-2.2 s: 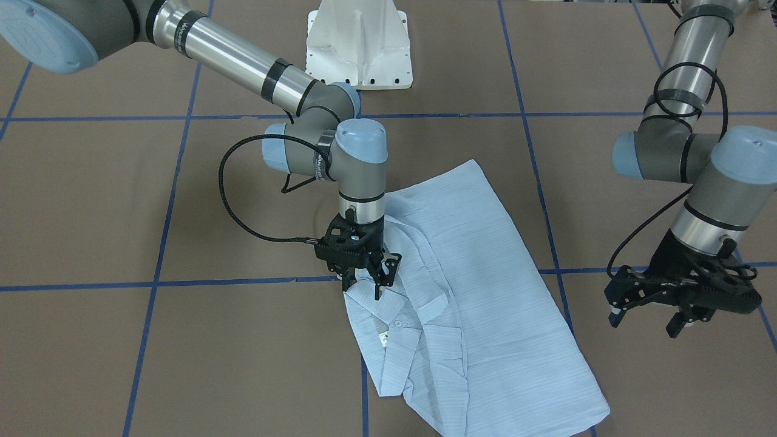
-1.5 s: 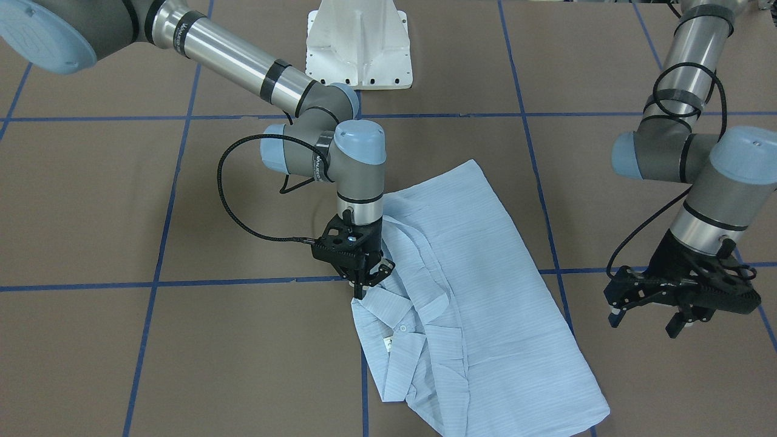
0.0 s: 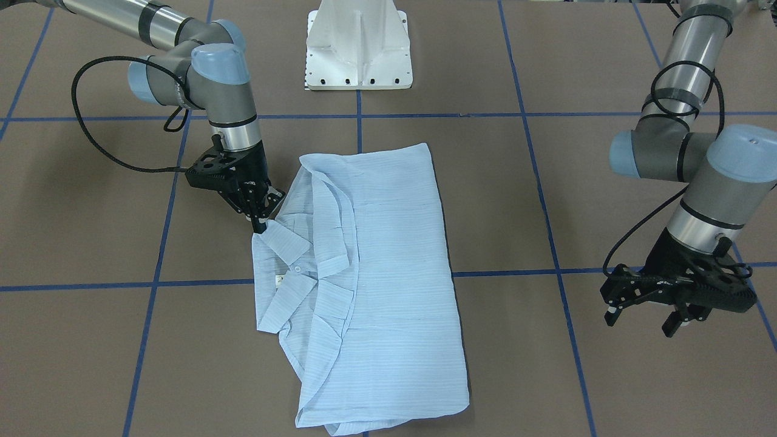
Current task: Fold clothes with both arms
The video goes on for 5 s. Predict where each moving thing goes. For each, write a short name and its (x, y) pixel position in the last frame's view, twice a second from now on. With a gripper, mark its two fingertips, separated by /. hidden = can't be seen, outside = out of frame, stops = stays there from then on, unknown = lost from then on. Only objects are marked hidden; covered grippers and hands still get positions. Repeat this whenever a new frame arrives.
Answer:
robot's left gripper: (663, 334)/(610, 323) (662, 333)/(609, 322) (660, 331)/(607, 320) (661, 329)/(608, 318) (663, 323)/(610, 311) (663, 321)/(610, 309) (663, 321)/(610, 309) (663, 321)/(610, 309) (661, 320)/(608, 309) (657, 319)/(605, 308) (647, 313)/(596, 301)
robot's right gripper: (263, 232)/(261, 232) (320, 221)/(288, 218) (357, 208)/(309, 209) (361, 206)/(313, 218) (364, 203)/(322, 215) (359, 200)/(329, 212) (354, 196)/(336, 204) (340, 203)/(340, 203) (301, 198)/(301, 199) (260, 190)/(258, 190) (291, 191)/(261, 199)

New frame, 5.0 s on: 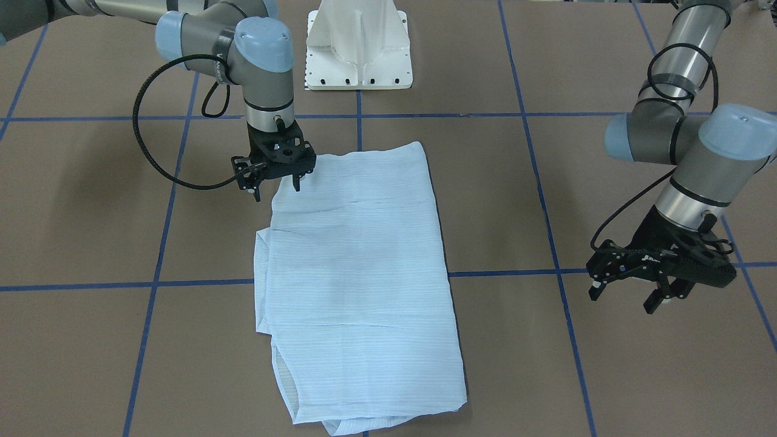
robot's left gripper: (644, 310)/(593, 297) (540, 225)/(499, 213) (454, 165)/(418, 160) (430, 151)/(404, 150) (426, 153)/(408, 153) (426, 156)/(408, 155) (418, 157)/(411, 157) stops
robot's right gripper: (294, 190)/(261, 199) (313, 176)/(268, 183) (299, 165)/(254, 171) (298, 165)/(253, 171) (298, 164)/(253, 171) (298, 165)/(254, 171) (299, 164)/(255, 170) (313, 155)/(272, 156) (322, 157)/(293, 147) (324, 165)/(299, 152) (326, 166)/(305, 155)

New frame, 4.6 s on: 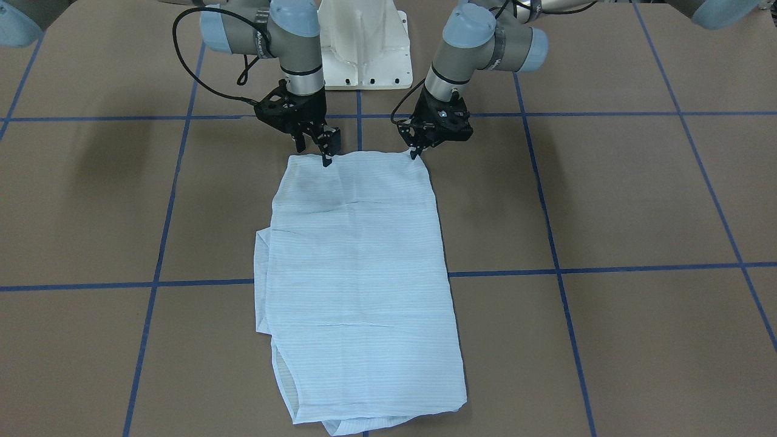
light blue shirt: (358, 289) (358, 289) (358, 289) (358, 289) (358, 289) (356, 279) (349, 231) (343, 170) (344, 181) (345, 200) (347, 219)
robot's left gripper: (414, 158)/(414, 158) (414, 158)/(414, 158) (414, 158)/(414, 158) (414, 157)/(414, 157) (414, 158)/(414, 158) (407, 148)/(407, 148) (397, 95)/(397, 95) (406, 50)/(406, 50) (412, 82)/(411, 82) (427, 139)/(427, 139) (428, 212)/(428, 212)
robot's right gripper: (326, 165)/(302, 153) (326, 166)/(305, 155) (326, 170)/(305, 157) (326, 170)/(306, 159) (322, 167)/(321, 167) (321, 161)/(321, 161) (312, 99)/(311, 99) (303, 57)/(302, 57) (320, 89)/(319, 89) (322, 140)/(322, 140) (322, 186)/(321, 186)

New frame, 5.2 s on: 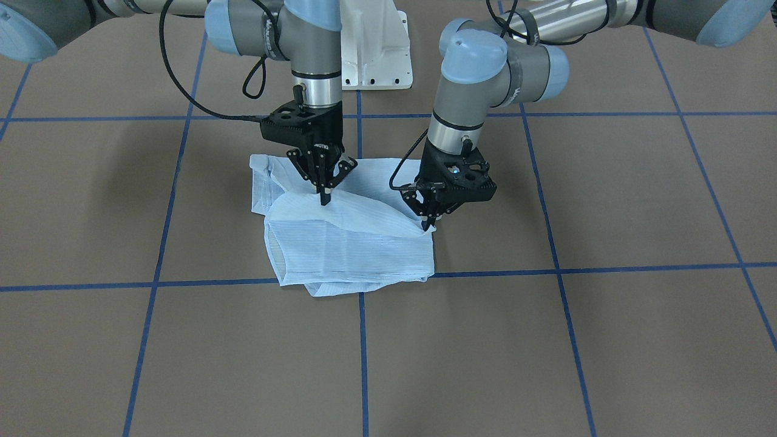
robot's left gripper: (427, 229)/(427, 229) (430, 262)/(430, 262) (436, 276)/(433, 276) (462, 279)/(435, 277) (493, 266)/(448, 257) (501, 270)/(456, 259) (505, 268)/(460, 257) (512, 259)/(466, 248) (571, 202)/(523, 189) (697, 168)/(642, 150) outside/(724, 133)
robot's right gripper: (324, 205)/(324, 205) (329, 252)/(328, 252) (325, 271)/(324, 270) (336, 280)/(309, 273) (368, 253)/(325, 244) (386, 265)/(343, 255) (352, 310)/(308, 298) (314, 334)/(262, 325) (155, 297)/(86, 300) outside outside

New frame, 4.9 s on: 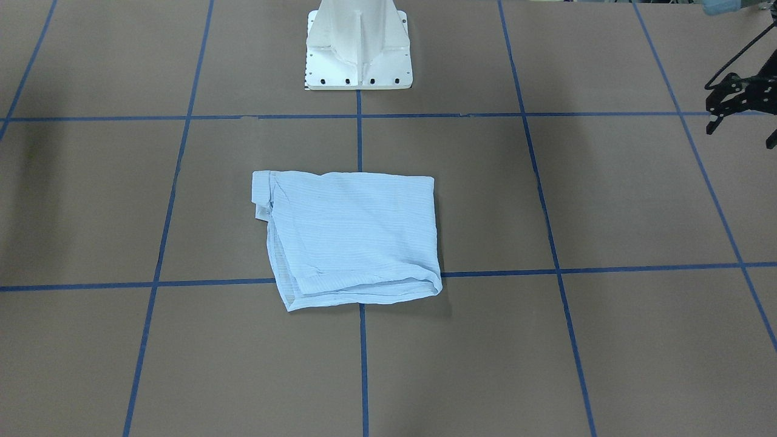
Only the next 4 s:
robot's left gripper: (765, 147)/(710, 133) outside/(775, 125) outside/(761, 96) outside/(774, 84) outside stops

